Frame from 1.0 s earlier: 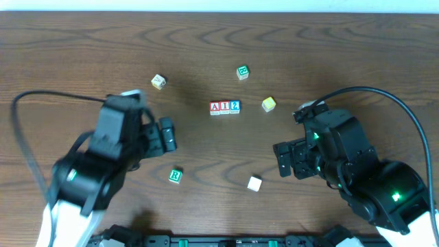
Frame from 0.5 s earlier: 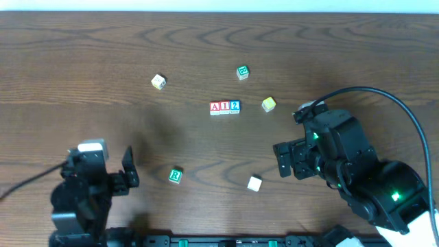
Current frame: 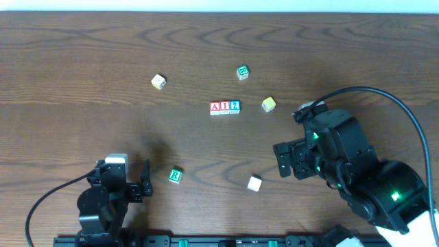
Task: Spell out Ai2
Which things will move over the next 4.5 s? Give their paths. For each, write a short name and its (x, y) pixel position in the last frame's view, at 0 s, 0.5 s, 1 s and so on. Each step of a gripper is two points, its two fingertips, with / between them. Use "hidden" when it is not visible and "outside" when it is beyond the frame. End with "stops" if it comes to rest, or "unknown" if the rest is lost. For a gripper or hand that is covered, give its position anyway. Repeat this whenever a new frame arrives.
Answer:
robot's right gripper: (275, 148)/(314, 137) (275, 148)/(314, 137) (275, 148)/(314, 137) (276, 138)/(316, 125) (312, 151)/(351, 150) (307, 166)/(342, 166) (303, 172)/(338, 171) stops

